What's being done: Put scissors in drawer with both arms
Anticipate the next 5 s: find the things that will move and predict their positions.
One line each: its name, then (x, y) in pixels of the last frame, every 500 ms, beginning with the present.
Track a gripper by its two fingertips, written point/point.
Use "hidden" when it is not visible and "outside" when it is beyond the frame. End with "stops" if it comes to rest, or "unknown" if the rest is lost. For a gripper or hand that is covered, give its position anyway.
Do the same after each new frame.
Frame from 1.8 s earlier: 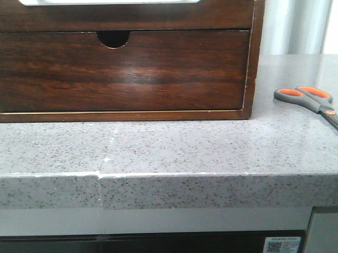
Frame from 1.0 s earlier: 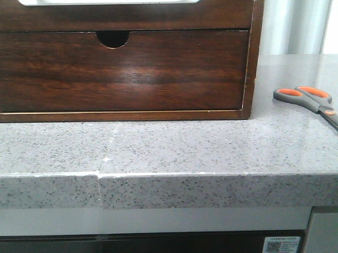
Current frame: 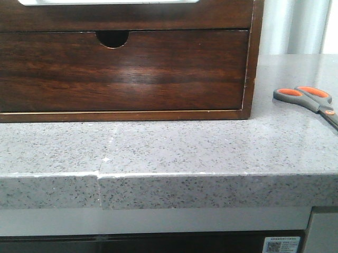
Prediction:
dark wooden drawer with white handle: (123, 15) (123, 15) (123, 15) (123, 15) (123, 15) (123, 15) (123, 15) (123, 15) (127, 16) (136, 19) (145, 21)
left gripper: outside outside outside outside outside (71, 6)/(64, 0) (73, 5)/(67, 0) (76, 3)/(72, 0) (67, 4)/(65, 0) (47, 4)/(45, 0) (25, 5)/(24, 0)

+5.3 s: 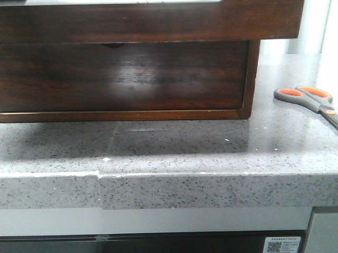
right gripper: outside outside outside outside outside (308, 115)/(337, 113) (307, 117)/(337, 114) (326, 118)/(337, 116) (331, 118)/(337, 116) outside outside

